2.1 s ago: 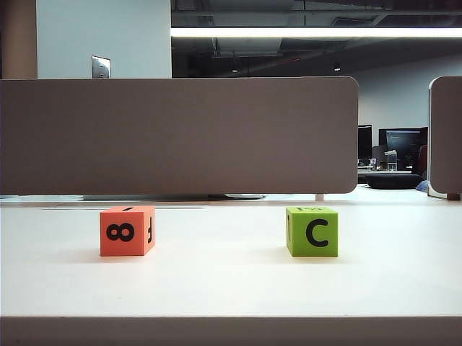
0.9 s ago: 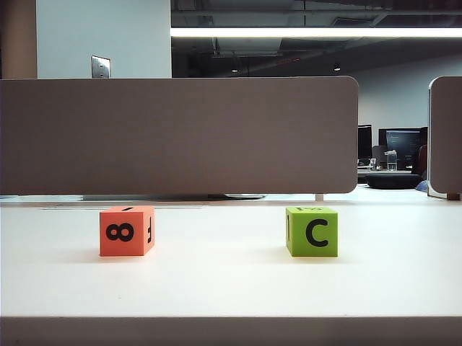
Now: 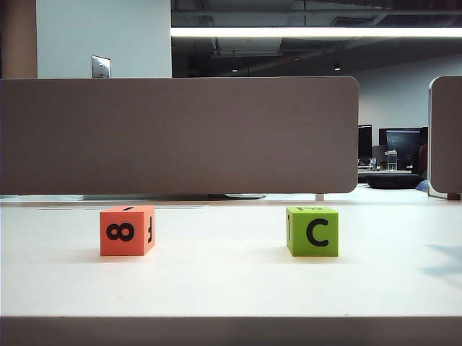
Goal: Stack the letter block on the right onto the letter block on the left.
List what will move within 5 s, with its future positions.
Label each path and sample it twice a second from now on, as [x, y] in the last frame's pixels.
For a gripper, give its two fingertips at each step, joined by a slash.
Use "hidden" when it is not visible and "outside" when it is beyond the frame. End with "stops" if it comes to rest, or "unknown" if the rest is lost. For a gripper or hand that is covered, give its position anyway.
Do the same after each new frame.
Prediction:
green letter block: [312, 231] [312, 231] [312, 231] [312, 231] [313, 231] [314, 231] [306, 226] [274, 197] [195, 119] [142, 153] [133, 172]
robot's left gripper: outside [15, 3]/[15, 3] outside outside outside stops
robot's right gripper: outside [364, 45]/[365, 45] [301, 131]/[362, 137] [286, 179]/[350, 184] [282, 218]/[347, 221] [291, 220]/[332, 223] [292, 221]/[329, 224] [256, 186]/[287, 194] [185, 97]/[213, 112] [130, 155]/[161, 160] [118, 167]/[149, 170]

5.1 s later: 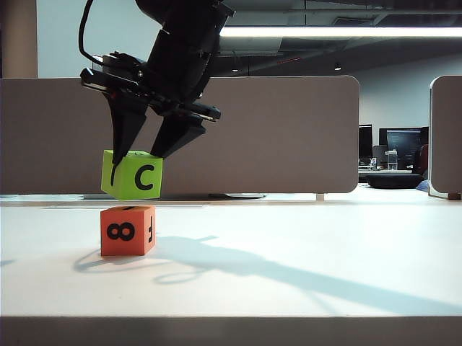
green letter block: [132, 175] [130, 188] stops
robot's right gripper: [116, 165]/[148, 168] [106, 186]/[149, 188] [99, 158]/[150, 165] [152, 78]/[173, 84] outside outside outside outside outside outside outside

